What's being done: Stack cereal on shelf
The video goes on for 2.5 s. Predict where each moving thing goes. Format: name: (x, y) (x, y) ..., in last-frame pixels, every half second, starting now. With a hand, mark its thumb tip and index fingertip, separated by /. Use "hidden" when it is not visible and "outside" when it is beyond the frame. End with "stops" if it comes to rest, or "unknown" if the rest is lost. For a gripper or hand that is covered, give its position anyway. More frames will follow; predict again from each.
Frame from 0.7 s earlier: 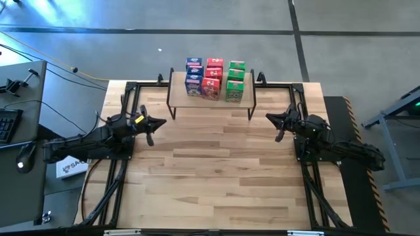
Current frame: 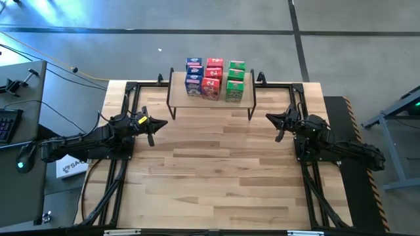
gloved hand: outside (33, 180)/(18, 164) (35, 168)/(31, 146) stops

